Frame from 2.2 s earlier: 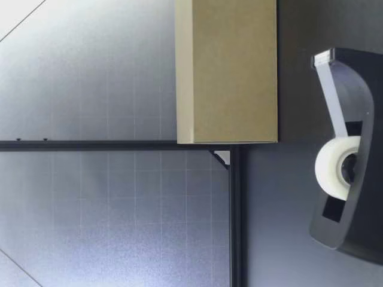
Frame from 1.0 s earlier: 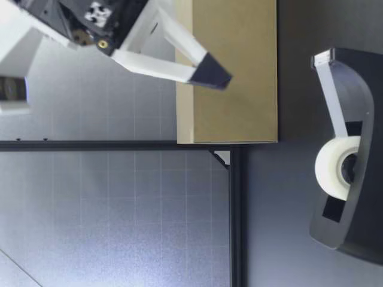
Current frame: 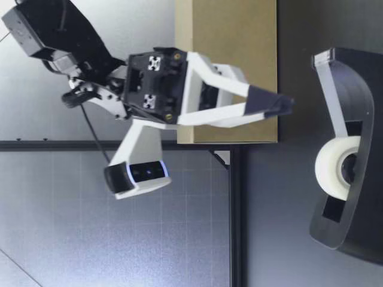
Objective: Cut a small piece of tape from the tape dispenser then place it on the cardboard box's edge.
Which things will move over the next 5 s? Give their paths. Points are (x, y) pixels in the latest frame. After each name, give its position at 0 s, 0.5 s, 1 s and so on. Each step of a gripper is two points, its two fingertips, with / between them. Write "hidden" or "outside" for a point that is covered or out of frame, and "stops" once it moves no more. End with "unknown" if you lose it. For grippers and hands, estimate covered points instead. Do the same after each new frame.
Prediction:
translucent tape piece: (331, 96) (331, 96) (329, 95) (320, 95) (306, 60) (307, 25) (287, 24) (247, 35) (208, 46) (137, 103) (124, 162)
left gripper: (281, 104)/(293, 106) (311, 92)/(320, 96) (325, 90)/(327, 94) (321, 92)/(321, 94) (307, 59)/(307, 62) (309, 29)/(309, 31) (290, 29)/(290, 31) (250, 38)/(249, 40) (209, 47)/(208, 49) (140, 105)/(139, 107) (127, 165)/(126, 166)
right gripper: outside outside outside outside outside outside outside outside (110, 285)/(114, 279) (108, 244)/(116, 236) (107, 207)/(115, 205)

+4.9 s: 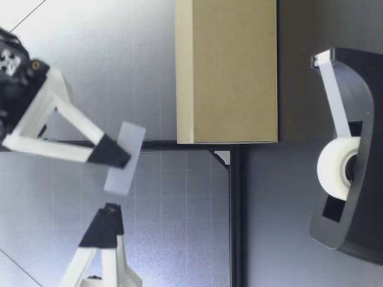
translucent tape piece: (125, 158) (121, 178) (123, 180) (124, 179) (124, 180) (135, 161) (151, 153) (167, 144) (179, 140) (185, 140) (191, 141)
left gripper: (128, 161)/(127, 163) (123, 181)/(121, 182) (126, 182)/(124, 184) (127, 181)/(126, 182) (130, 181)/(124, 178) (108, 132)/(105, 130) (122, 126)/(120, 125) (135, 120)/(134, 120) (150, 121)/(149, 120) (167, 130)/(165, 129) (183, 139)/(182, 139)
right gripper: (107, 209)/(114, 204) (111, 200)/(119, 206) (118, 191)/(122, 200) (120, 190)/(121, 191) (120, 190)/(121, 191) (132, 170)/(133, 172) (148, 159)/(150, 161) (165, 148)/(168, 150) (177, 142)/(181, 144) (184, 143)/(188, 145) (191, 145)/(194, 146)

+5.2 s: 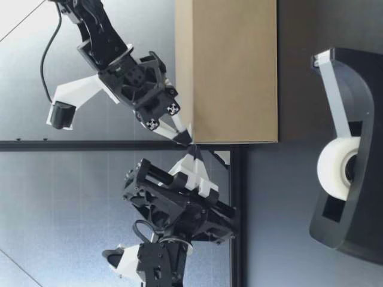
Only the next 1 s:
left gripper: (190, 143)/(189, 142) (190, 145)/(189, 144) (159, 148)/(157, 146)
right gripper: (193, 145)/(197, 146) (192, 147)/(206, 153) (190, 157)/(208, 170)

